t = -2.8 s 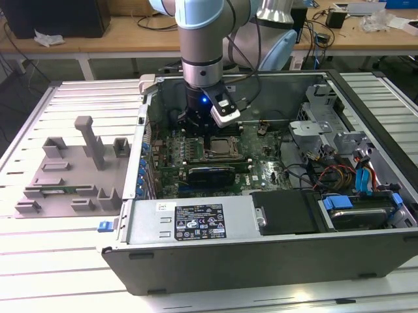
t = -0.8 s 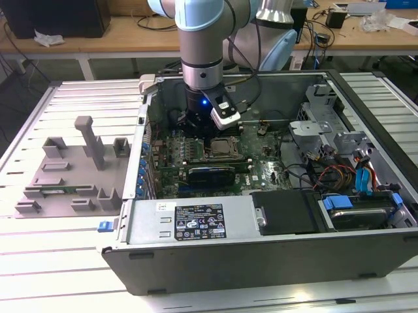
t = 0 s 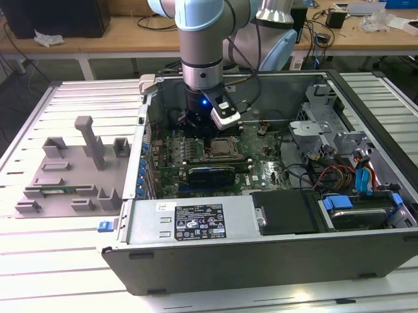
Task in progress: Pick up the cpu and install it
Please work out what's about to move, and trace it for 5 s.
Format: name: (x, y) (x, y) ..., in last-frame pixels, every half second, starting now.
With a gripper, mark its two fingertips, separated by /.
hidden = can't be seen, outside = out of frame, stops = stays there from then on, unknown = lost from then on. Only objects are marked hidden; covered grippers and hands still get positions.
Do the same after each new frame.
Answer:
gripper: (208, 149)/(208, 149) (208, 148)/(208, 148) (208, 146)/(208, 146) (208, 142)/(208, 142) (208, 142)/(208, 142) (211, 142)/(210, 142) (216, 142)/(216, 142) (222, 142)/(222, 142) stops

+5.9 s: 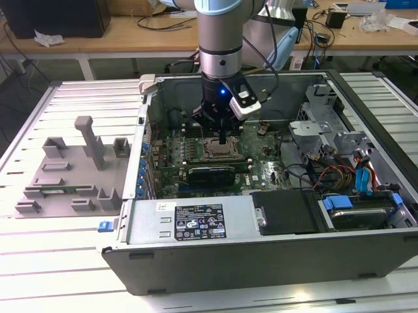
gripper: (223, 143)/(223, 143) (223, 141)/(223, 141) (223, 138)/(223, 138) (223, 136)/(223, 136) (220, 136)/(220, 136) (213, 135)/(213, 135) (205, 135)/(204, 135) (198, 134)/(198, 134) (198, 132)/(197, 132) (198, 131)/(197, 131) (197, 126)/(196, 126)

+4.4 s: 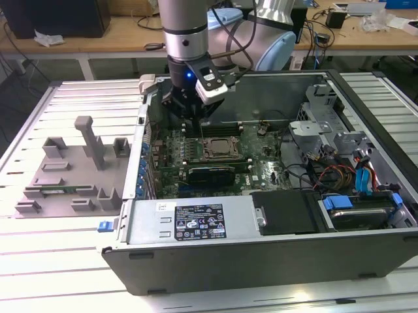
thin metal CPU socket lever: (202, 132) (202, 132) (202, 132) (202, 132) (202, 131) (210, 131) (216, 132) stops
gripper: (198, 131)/(197, 131) (197, 127)/(197, 127) (195, 122)/(195, 122) (195, 119)/(195, 119) (199, 119)/(198, 119) (207, 119)/(206, 119) (210, 119)/(210, 119) (210, 121)/(210, 121) (211, 125)/(211, 125) (220, 131)/(219, 131) (220, 131)/(219, 131)

